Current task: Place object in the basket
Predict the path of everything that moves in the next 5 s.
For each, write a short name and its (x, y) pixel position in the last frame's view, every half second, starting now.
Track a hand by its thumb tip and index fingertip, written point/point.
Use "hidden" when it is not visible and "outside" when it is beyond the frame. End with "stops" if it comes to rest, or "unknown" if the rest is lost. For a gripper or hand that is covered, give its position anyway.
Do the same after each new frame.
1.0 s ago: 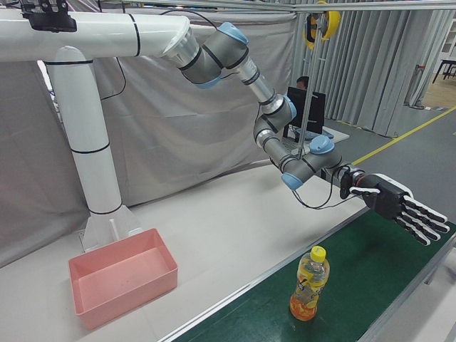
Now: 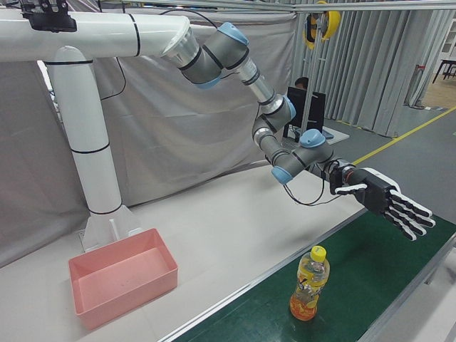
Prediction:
orange drink bottle with yellow cap: (309, 284) (309, 284) (309, 284) (309, 284) (309, 284) (308, 280) (307, 276) (274, 268) (235, 259) (196, 251) (158, 249)
five-fingered robot hand: (337, 191)/(430, 214) (318, 204)/(410, 238) (298, 219)/(390, 263) (286, 238)/(379, 287) (283, 256)/(372, 307) (288, 264)/(346, 295) (293, 271)/(320, 282) (259, 263)/(277, 274) (218, 252)/(230, 267) (178, 241)/(185, 259) (145, 228)/(146, 253)

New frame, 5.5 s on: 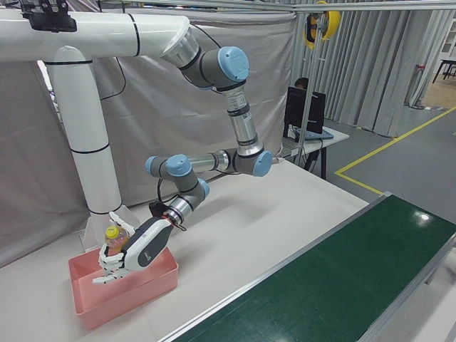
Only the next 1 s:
orange drink bottle with yellow cap: (119, 247) (126, 261) (130, 271)
five-fingered robot hand: (111, 214)/(105, 246) (114, 211)/(99, 255) (117, 209)/(95, 262)

